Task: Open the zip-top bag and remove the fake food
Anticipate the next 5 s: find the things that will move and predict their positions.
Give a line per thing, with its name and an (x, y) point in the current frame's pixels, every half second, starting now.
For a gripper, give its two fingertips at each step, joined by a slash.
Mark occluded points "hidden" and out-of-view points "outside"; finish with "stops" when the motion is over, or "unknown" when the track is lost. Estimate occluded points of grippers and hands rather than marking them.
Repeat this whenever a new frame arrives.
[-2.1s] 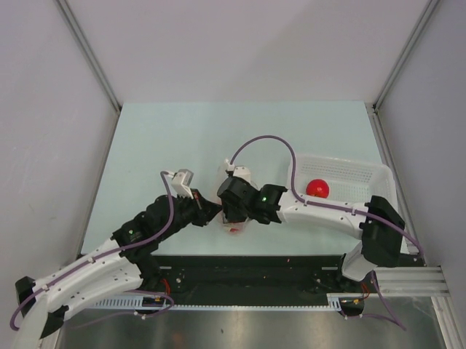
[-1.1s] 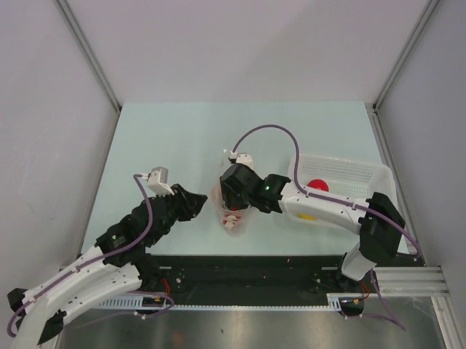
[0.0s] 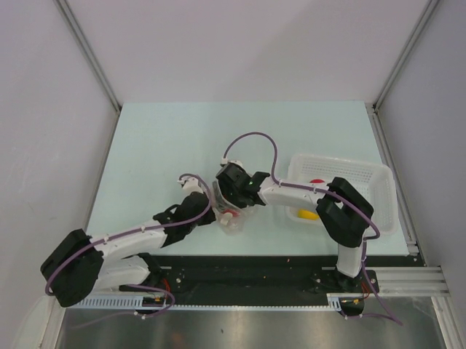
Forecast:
clear dotted zip-top bag: (232, 201) (237, 202) (242, 203) (237, 202) (242, 198) (244, 197) (244, 197) (244, 197) (243, 198) stops
red fake pepper: (230, 212) (234, 202) (233, 198) (227, 187) (255, 173) hidden (349, 214) (354, 215) (355, 215) hidden hidden
robot's left gripper: (214, 210)/(215, 210) (206, 212)/(222, 210) (216, 220)/(232, 220) (217, 212)/(230, 214) (201, 201)/(215, 201) (212, 179)/(233, 175) (212, 181)/(232, 175) (219, 185)/(228, 183) (219, 184)/(222, 184) (222, 185)/(222, 185) (220, 188)/(223, 188)
robot's right gripper: (219, 209)/(237, 206) (225, 197)/(242, 196) (224, 193)/(239, 195) (212, 186)/(231, 185) (238, 173)/(258, 174) (334, 187)/(352, 196) (330, 189)/(355, 200) (248, 170)/(268, 169) (232, 181)/(233, 181) (228, 183)/(228, 183) (233, 197)/(235, 197)

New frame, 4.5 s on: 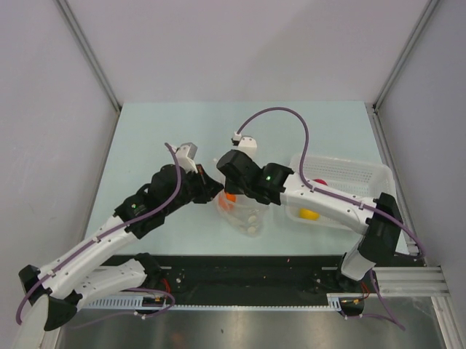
clear dotted zip-top bag: (242, 198) (240, 199) (240, 199) (241, 200) (240, 200) (241, 199) (243, 197) (248, 212) (255, 240) (251, 265) (247, 273)
fake orange: (228, 199) (227, 199) (226, 199) (229, 200) (232, 201) (234, 197) (235, 188) (237, 177) (235, 159) (293, 160) (328, 177)
robot's left gripper: (222, 185)/(222, 185) (220, 188)/(223, 188) (199, 189)/(203, 188) (211, 194)/(214, 193) (221, 193)/(223, 192) (210, 193)/(223, 190) (205, 198)/(217, 196) (212, 205)/(223, 205) (212, 202)/(224, 203) (220, 212)/(233, 213) (228, 222)/(245, 226)
robot's right gripper: (228, 183)/(228, 183) (233, 197)/(235, 197) (228, 197)/(233, 197) (225, 200)/(238, 199) (225, 203)/(245, 201) (232, 203)/(244, 201) (228, 191)/(244, 191) (226, 183)/(243, 184) (225, 165)/(239, 167) (296, 152)/(311, 159) (320, 180)/(334, 189)

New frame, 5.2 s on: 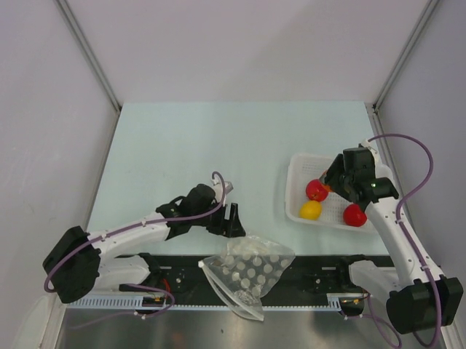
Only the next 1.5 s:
clear dotted zip-top bag: (247, 273) (244, 253) (231, 205) (228, 200)
fake orange: (331, 182) (334, 183) (334, 196) (330, 211)
robot's left gripper: (230, 229)/(245, 233) (237, 217)/(237, 217) (211, 170)/(215, 169) (206, 166)/(225, 167)
robot's right gripper: (323, 180)/(338, 189) (326, 179)/(341, 189) (328, 196)/(342, 207) (312, 201)/(334, 212)

